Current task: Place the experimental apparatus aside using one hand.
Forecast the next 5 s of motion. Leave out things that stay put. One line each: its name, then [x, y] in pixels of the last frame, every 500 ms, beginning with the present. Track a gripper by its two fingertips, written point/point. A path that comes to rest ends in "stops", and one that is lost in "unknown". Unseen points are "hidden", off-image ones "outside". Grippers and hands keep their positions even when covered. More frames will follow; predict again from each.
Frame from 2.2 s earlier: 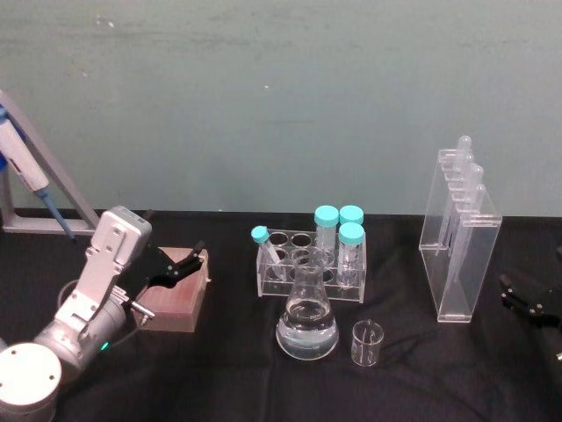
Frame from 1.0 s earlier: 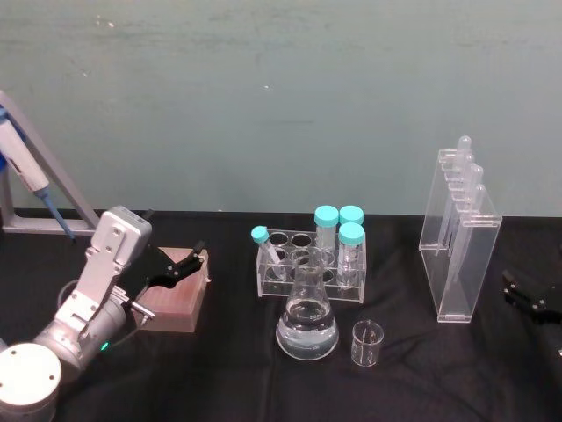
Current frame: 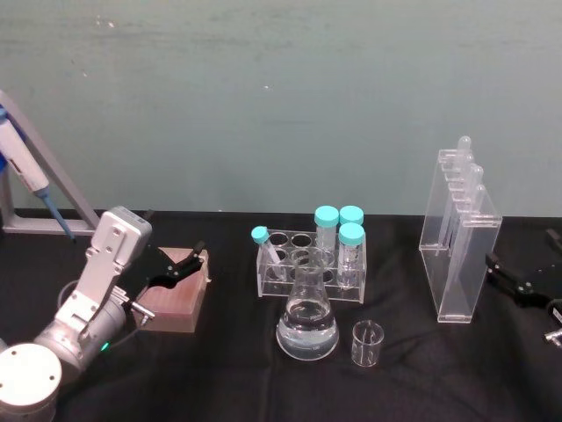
robot's right gripper: [491, 259]/[548, 238] [472, 258]/[530, 238] [457, 249]/[517, 232] [455, 232]/[516, 220] [452, 215]/[513, 207] [443, 210]/[504, 203] [442, 208]/[502, 201] [440, 208]/[500, 201] stops

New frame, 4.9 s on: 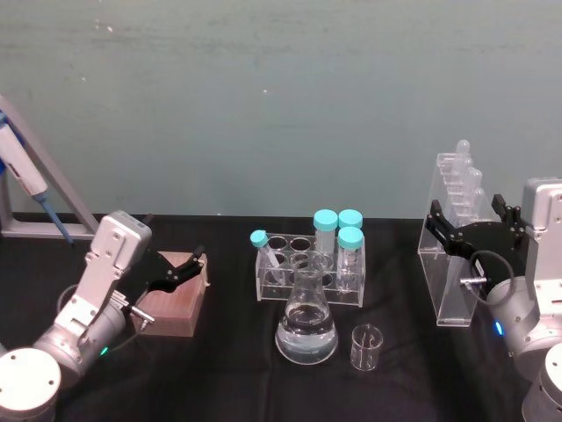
robot's right gripper: [438, 205]/[496, 199] [438, 205]/[496, 200] [437, 205]/[495, 199] [435, 204]/[493, 198] [437, 204]/[495, 197] [437, 204]/[495, 197] [440, 203]/[491, 197] [448, 202]/[484, 197] [448, 202]/[484, 198] [454, 201]/[490, 197] [458, 196]/[494, 193]

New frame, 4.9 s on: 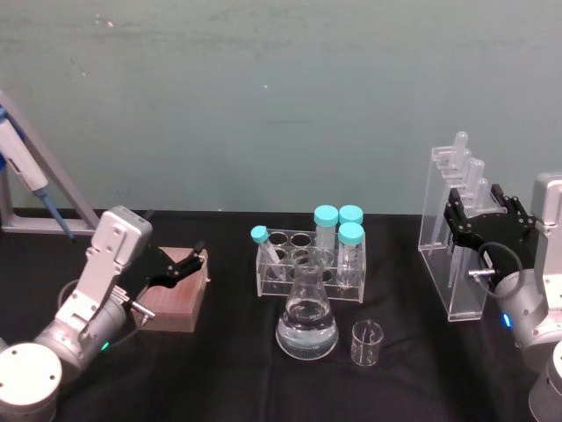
clear acrylic dropper rack: [461, 230] [466, 226] [480, 224] [501, 223] [523, 224] [542, 227] [553, 230] [559, 232] stops
robot's right gripper: [457, 197]/[493, 194] [463, 193]/[499, 190] [478, 192]/[515, 189] [500, 190]/[538, 188] [525, 191]/outside [552, 193]/outside outside outside stops

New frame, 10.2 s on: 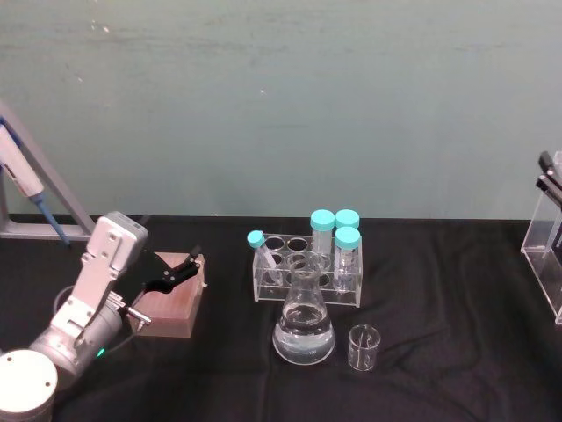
robot's right gripper: [549, 156]/outside [483, 181]/[536, 153] [433, 230]/[473, 198] [397, 274]/[430, 238] [367, 304]/[394, 264] [352, 334]/[375, 291] [353, 342]/[376, 299] [353, 343]/[376, 300] [350, 346]/[371, 304] [349, 351]/[369, 308] [348, 356]/[368, 313]

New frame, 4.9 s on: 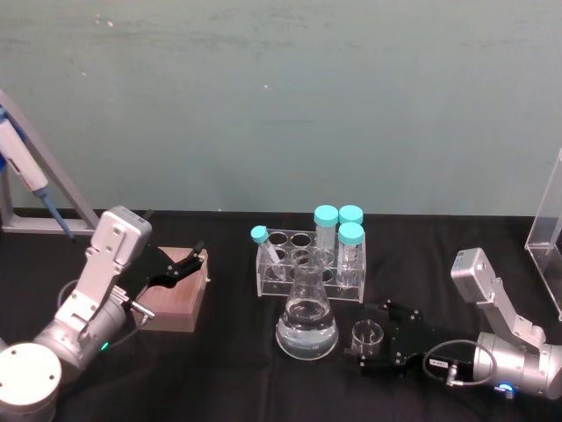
small glass beaker: [366, 343] [366, 343] [366, 343] [366, 343] [366, 343] [367, 342] [373, 333] [387, 313] [406, 287] [422, 259] [428, 242]
robot's right gripper: [348, 355]/[368, 312] [348, 357]/[368, 315] [348, 356]/[369, 314] [348, 355]/[369, 313] [349, 350]/[365, 318] [352, 345]/[363, 323] [354, 342]/[366, 319] [371, 314]/[386, 293] [401, 284]/[420, 267] [408, 256]/[428, 241] [415, 238]/[438, 225]

